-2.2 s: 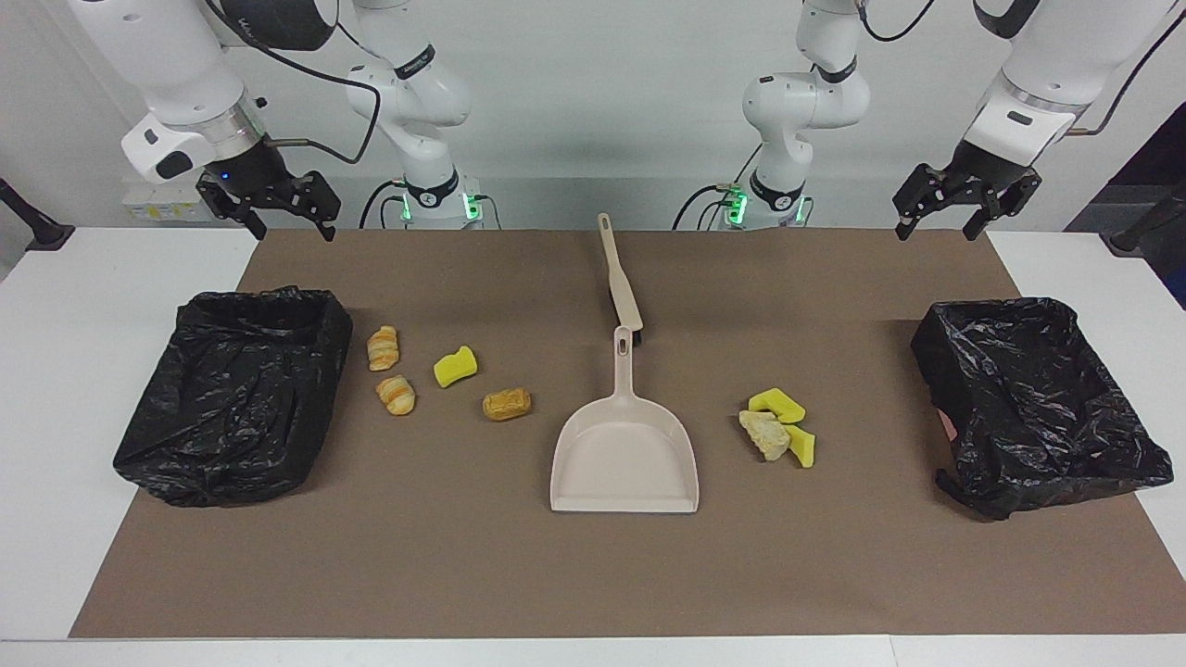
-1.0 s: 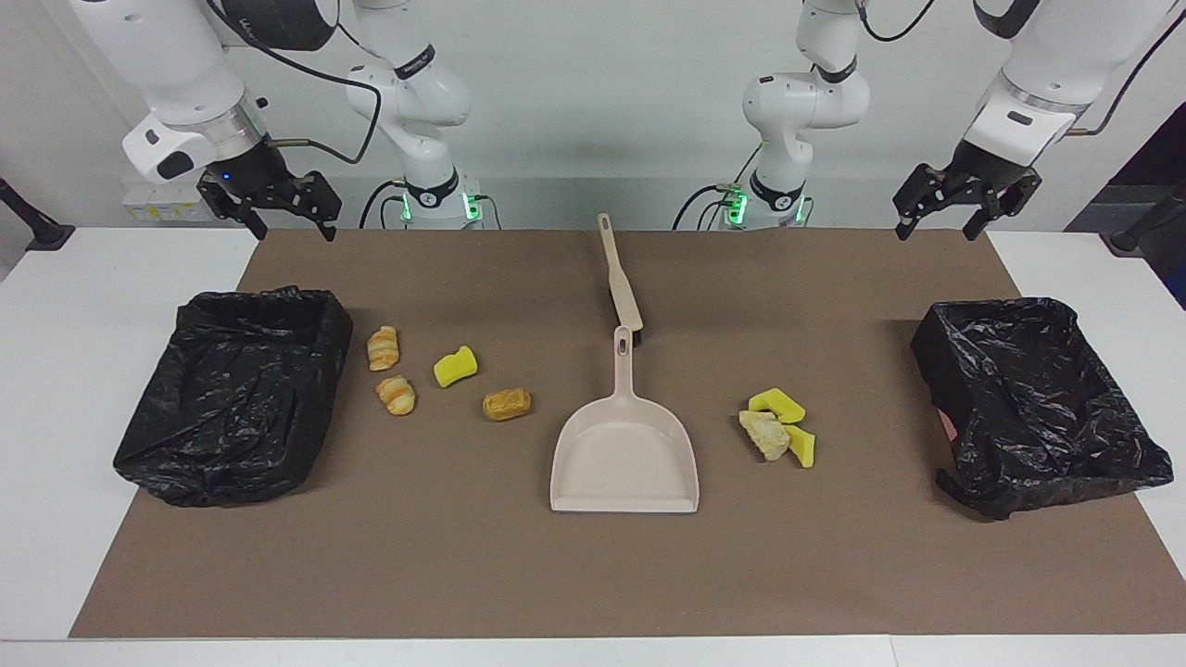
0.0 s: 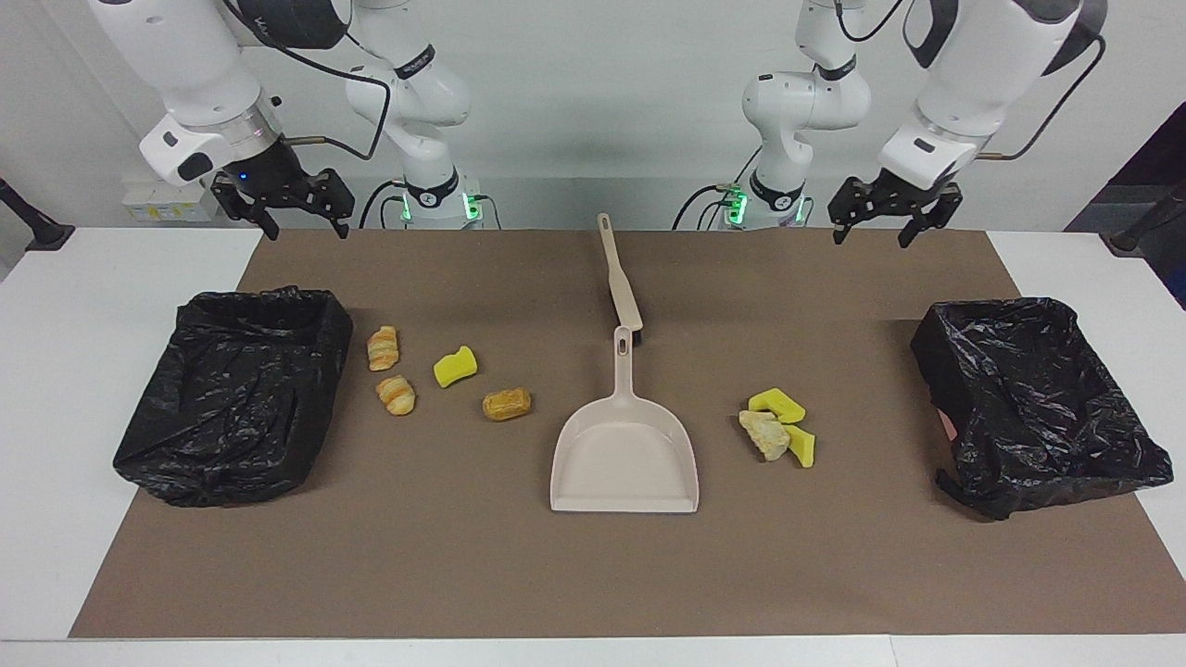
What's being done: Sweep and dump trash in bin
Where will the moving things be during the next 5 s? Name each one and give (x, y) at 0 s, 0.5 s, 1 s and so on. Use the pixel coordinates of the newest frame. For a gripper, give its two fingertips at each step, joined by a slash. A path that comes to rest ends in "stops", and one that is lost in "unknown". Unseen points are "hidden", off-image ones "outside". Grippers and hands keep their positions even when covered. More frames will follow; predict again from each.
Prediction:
beige dustpan: (625, 443) (625, 443) (625, 443) (625, 443) (625, 443) (624, 443) (622, 444) (620, 446) (614, 420) (608, 395) (596, 375)
beige hand brush: (621, 282) (621, 282) (621, 282) hidden hidden hidden hidden (665, 296) (760, 348) (854, 399) (851, 430)
robot's left gripper: (837, 240)/(898, 243) (714, 252)/(768, 254) (624, 262)/(671, 263) (594, 260)/(638, 261) (595, 254)/(632, 254) (597, 254)/(627, 254) (608, 258)/(620, 258) (647, 260)/(659, 259) (735, 265)/(749, 264) (845, 331)/(861, 330) (832, 379)/(846, 378)
robot's right gripper: (279, 235)/(343, 234) (319, 258)/(383, 256) (419, 316)/(478, 315) (508, 351)/(564, 354) (587, 375)/(639, 378) (606, 378)/(638, 379) (616, 370)/(637, 370) (603, 373)/(621, 372) (536, 359)/(554, 353) (533, 346)/(546, 334) (521, 347)/(527, 332)

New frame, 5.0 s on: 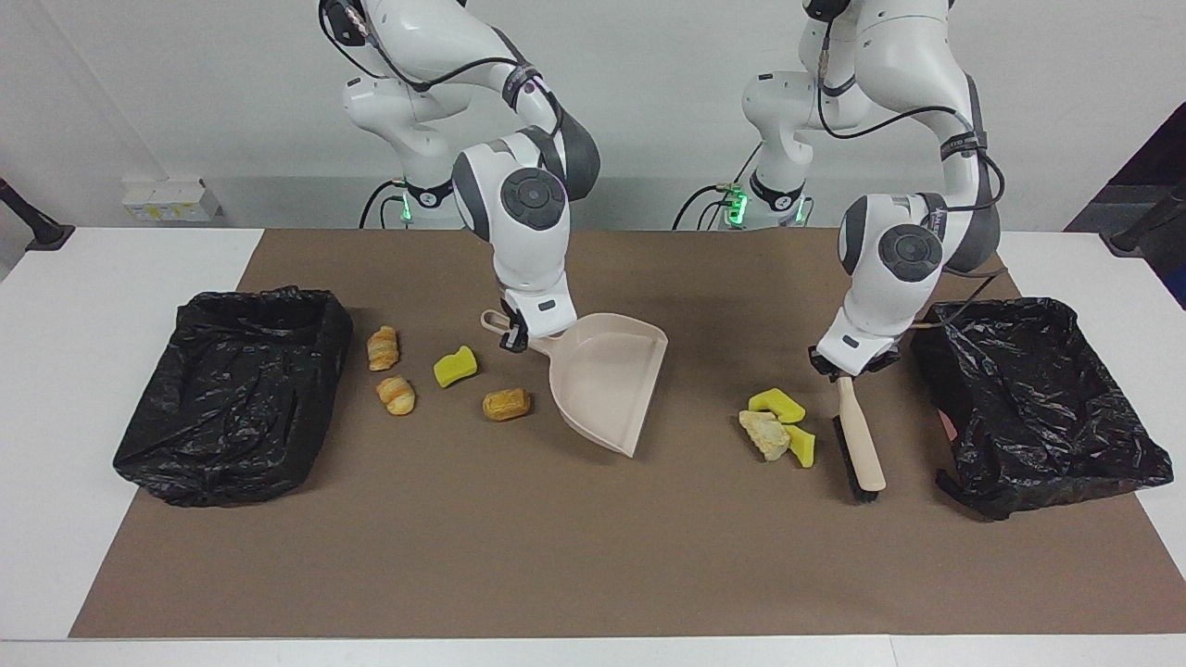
beige dustpan: (597, 374) (606, 377) (616, 380) (619, 382) (619, 382) (619, 382) (616, 384) (607, 389) (597, 392) (543, 383) (455, 366)
beige hand brush: (854, 430) (795, 414) (725, 390) (681, 366) (702, 353) (730, 351) (707, 345) (688, 322) (723, 308) (694, 298) (664, 297)
yellow sponge piece: (776, 404) (748, 393) (694, 370) (649, 352) (644, 349) (649, 350) (641, 354) (628, 361) (619, 364) (570, 351) (486, 333)
yellow sponge piece: (799, 445) (765, 434) (702, 410) (655, 391) (660, 384) (673, 382) (660, 385) (640, 391) (632, 397) (582, 385) (498, 368)
pale bread chunk: (764, 434) (734, 424) (674, 402) (629, 385) (626, 381) (630, 380) (620, 384) (601, 390) (590, 392) (537, 384) (453, 369)
robot's left gripper: (836, 379)/(850, 378) (781, 368)/(795, 368) (718, 346)/(731, 347) (663, 321)/(676, 322) (689, 297)/(702, 299) (729, 309)/(743, 309) (693, 300)/(706, 301) (675, 286)/(688, 288) (712, 261)/(726, 260) (672, 259)/(685, 258) (638, 262)/(650, 261)
robot's right gripper: (521, 345)/(528, 330) (537, 355)/(542, 340) (548, 363)/(552, 349) (549, 365)/(553, 351) (549, 365)/(553, 351) (549, 365)/(553, 351) (547, 368)/(551, 353) (543, 370)/(547, 355) (527, 374)/(532, 359) (469, 373)/(472, 357) (368, 368)/(371, 350)

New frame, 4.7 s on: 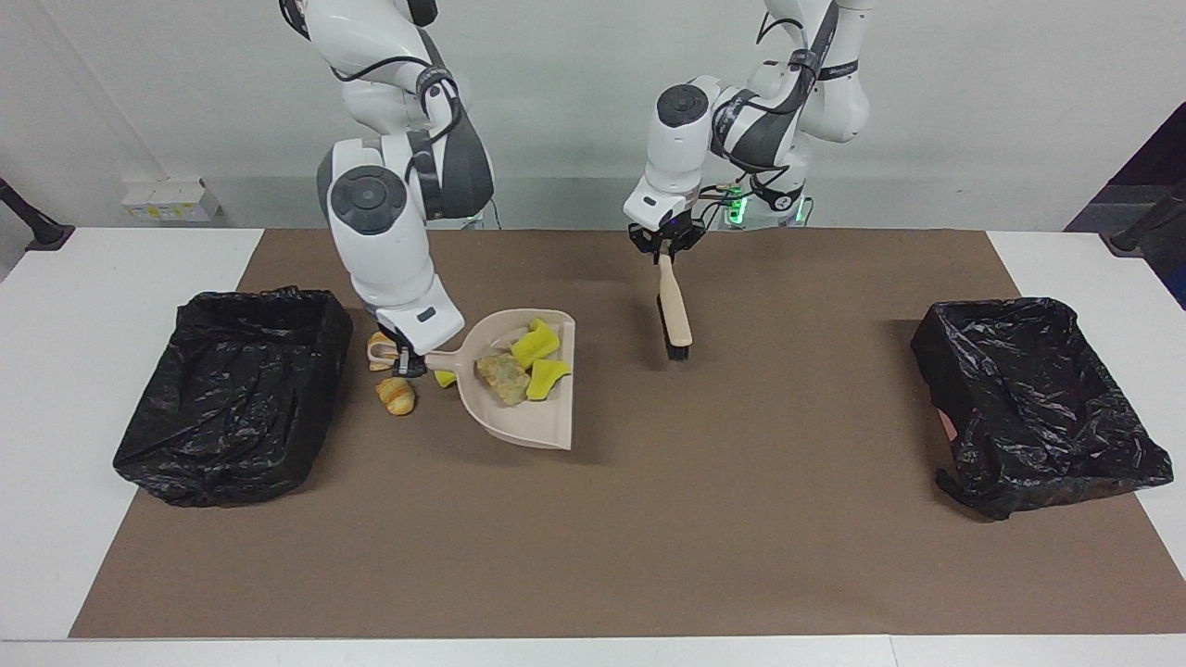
beige dustpan: (506, 376) (412, 358) (279, 351) (176, 354) (140, 361) (126, 355) (138, 349) (259, 366) (330, 400) (407, 431) (517, 432)
yellow sponge piece: (536, 343) (446, 325) (318, 318) (225, 323) (218, 341) (232, 352) (214, 359) stops
yellow sponge piece: (547, 378) (458, 360) (328, 352) (233, 360) (226, 390) (239, 404) (213, 404) stops
pale bread chunk: (502, 378) (412, 362) (281, 353) (183, 356) (189, 376) (216, 391) (194, 396) stops
robot's left gripper: (655, 262)/(668, 261) (641, 262)/(653, 261) (638, 265)/(650, 265) (634, 266)/(654, 265) (662, 293)/(707, 286) (767, 315)/(817, 313) (846, 287)/(904, 285) (880, 250)/(942, 247) (876, 245)/(938, 243) (880, 240)/(942, 237) (887, 234)/(950, 232)
robot's right gripper: (423, 370)/(426, 353) (316, 363)/(319, 345) (187, 347)/(190, 329) (55, 339)/(63, 321) (15, 325)/(28, 307) (12, 299)/(26, 281) (20, 285)/(33, 266) (150, 327)/(161, 310) (242, 344)/(259, 331) (360, 350)/(380, 344) (505, 347)/(523, 346)

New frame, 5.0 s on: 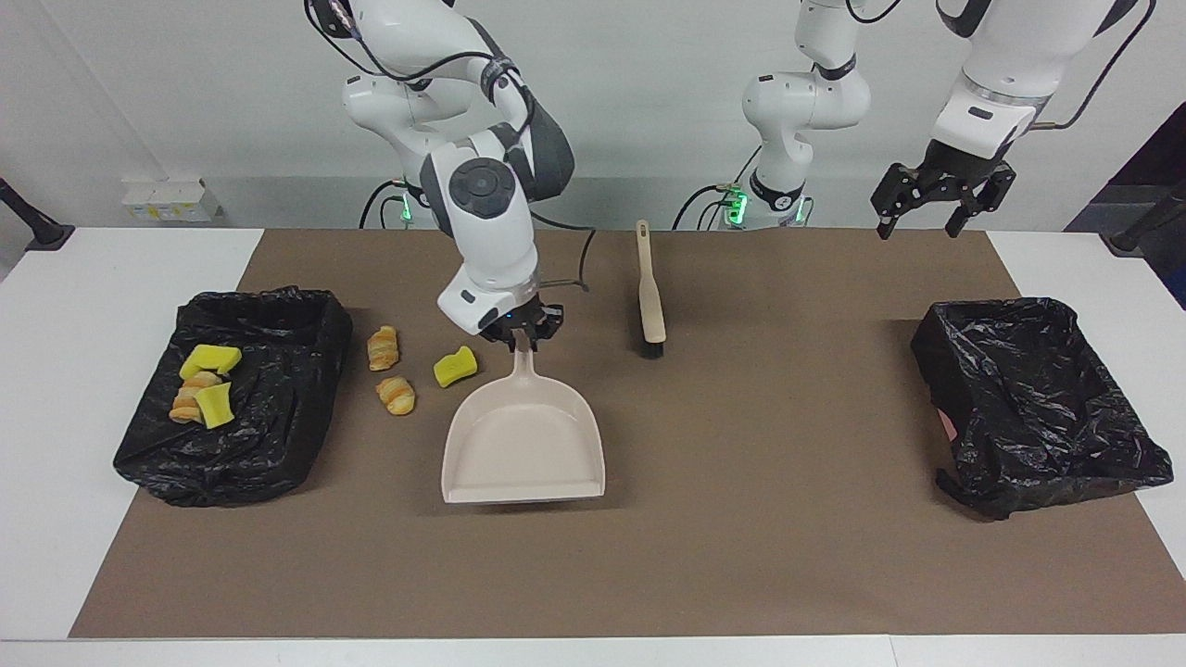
beige dustpan: (523, 432) (614, 465) (626, 469) stops
beige hand brush: (650, 295) (650, 295) (650, 295) (650, 295) (650, 295) (650, 295) (648, 294) (644, 293) (602, 286) (499, 313) (416, 327)
robot's left gripper: (887, 234)/(950, 232) (891, 234)/(954, 231) (900, 234)/(962, 230) (900, 234)/(962, 230) (900, 234)/(962, 230) (894, 232)/(956, 229) (809, 293)/(873, 295) (667, 376)/(723, 380) (637, 393)/(692, 399) (610, 383)/(660, 391) (626, 387)/(649, 390)
robot's right gripper: (511, 348)/(529, 347) (612, 384)/(630, 385) (620, 391)/(653, 392) (614, 355)/(666, 355) (637, 287)/(685, 287) (627, 254)/(670, 254) (629, 248)/(661, 248) (636, 249)/(648, 249) (606, 234)/(618, 236) (512, 250)/(525, 254) (444, 276)/(456, 283)

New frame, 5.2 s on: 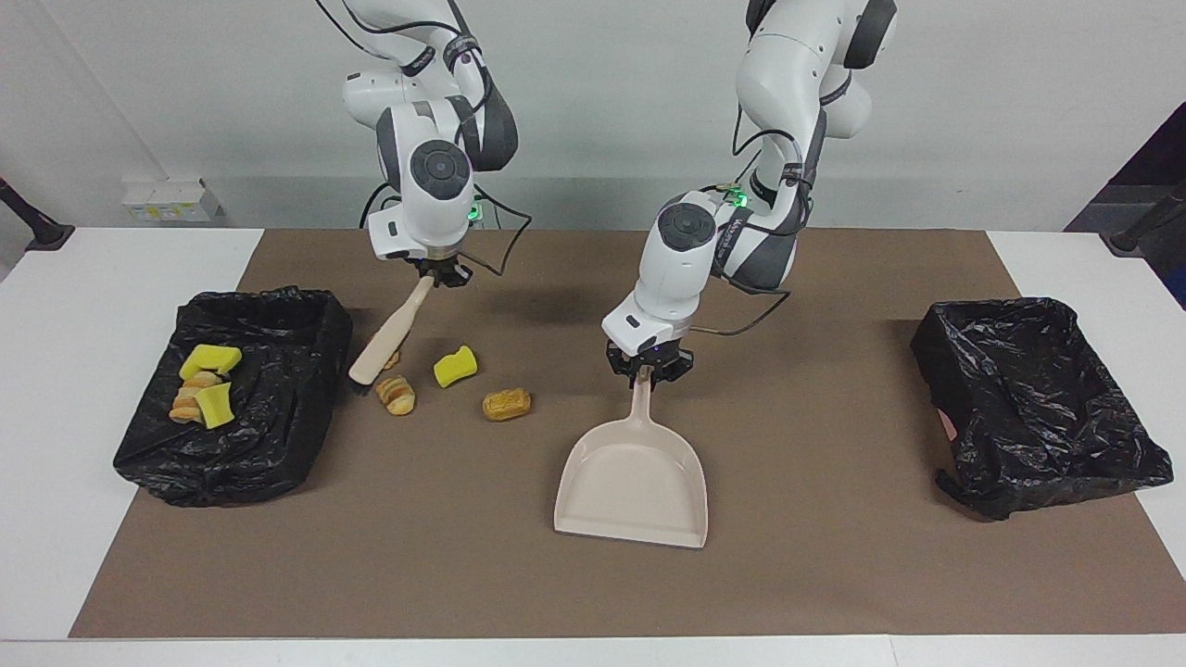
beige dustpan: (632, 471) (635, 467) (663, 418) (659, 385) (654, 383) (649, 382) (644, 385) (643, 386) (641, 388) stops
beige hand brush: (391, 330) (381, 340) (412, 357) (448, 341) (411, 316) (386, 303) (406, 320) (455, 337) (467, 351) (439, 373) (475, 392)
small striped croissant: (382, 348) (382, 348) (382, 348) (382, 348) (382, 348) (382, 348) (399, 354) (450, 372) (490, 388) (487, 385) (501, 381)
small striped croissant: (395, 395) (396, 395) (417, 399) (467, 402) (467, 402) (467, 402) (467, 402) (471, 407) (486, 424) (486, 424) (506, 418)
yellow sponge piece: (454, 365) (454, 365) (459, 363) (480, 353) (476, 356) (474, 358) (474, 358) (482, 359) (506, 363) stops
golden bread roll: (506, 404) (506, 404) (506, 404) (506, 404) (506, 404) (506, 404) (506, 404) (509, 407) (521, 417) (521, 417) (537, 410)
robot's left gripper: (632, 386)/(649, 389) (669, 382)/(686, 390) (736, 360)/(747, 375) (734, 344)/(742, 358) (730, 344)/(737, 357) (723, 342)/(730, 355) (718, 342)/(725, 355) (717, 342)/(725, 355) (716, 345)/(724, 358) stops
robot's right gripper: (428, 276)/(440, 283) (409, 289)/(421, 295) (431, 303)/(444, 307) (462, 273)/(475, 276) (445, 246)/(457, 253) (416, 241)/(427, 248) (418, 267)/(430, 271) (467, 280)/(480, 281) (468, 283)/(482, 283) (433, 313)/(447, 312) (457, 334)/(470, 332)

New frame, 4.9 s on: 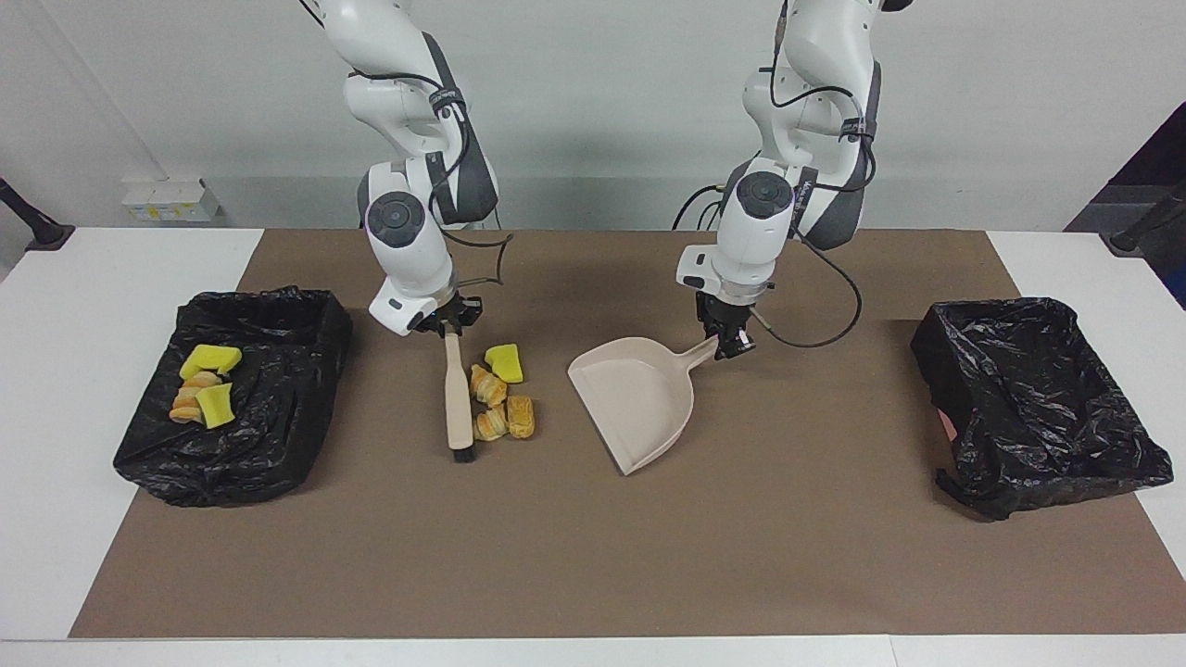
beige dustpan: (637, 395) (637, 395) (641, 391) (647, 378) (647, 374) (645, 371) (645, 371) (645, 371) (647, 372) (662, 378) (699, 376)
beige hand brush: (458, 393) (528, 389) (604, 371) (560, 367) (505, 342) (471, 318) (473, 337) (536, 350) (594, 366) (556, 373) (526, 376)
small striped croissant: (487, 385) (542, 370) (548, 370) (549, 371) (549, 371) (549, 371) (549, 371) (571, 371) (630, 378) (646, 383) (684, 380)
small striped croissant: (489, 422) (555, 403) (616, 375) (628, 361) (626, 358) (626, 352) (626, 352) (626, 352) (627, 352) (638, 359) (673, 356)
yellow sponge piece: (504, 363) (523, 349) (523, 347) (523, 346) (523, 346) (523, 346) (523, 346) (561, 344) (594, 340) (578, 351) (569, 356)
golden bread roll: (521, 417) (586, 389) (645, 367) (660, 356) (658, 350) (658, 346) (658, 346) (658, 346) (659, 348) (671, 351) (706, 346)
robot's left gripper: (710, 346)/(719, 358) (707, 345)/(717, 357) (712, 347)/(720, 360) (724, 346)/(730, 359) (723, 343)/(728, 356) (722, 339)/(728, 353) (722, 339)/(728, 352) (722, 339)/(728, 352) (721, 338)/(728, 351) (734, 335)/(742, 348) (769, 322)/(778, 335)
robot's right gripper: (446, 334)/(459, 332) (501, 336)/(514, 332) (578, 318)/(590, 313) (532, 309)/(545, 304) (485, 283)/(499, 280) (466, 263)/(479, 263) (476, 285)/(489, 285) (532, 298)/(544, 296) (593, 309)/(606, 307) (540, 313)/(554, 312) (520, 315)/(533, 314)

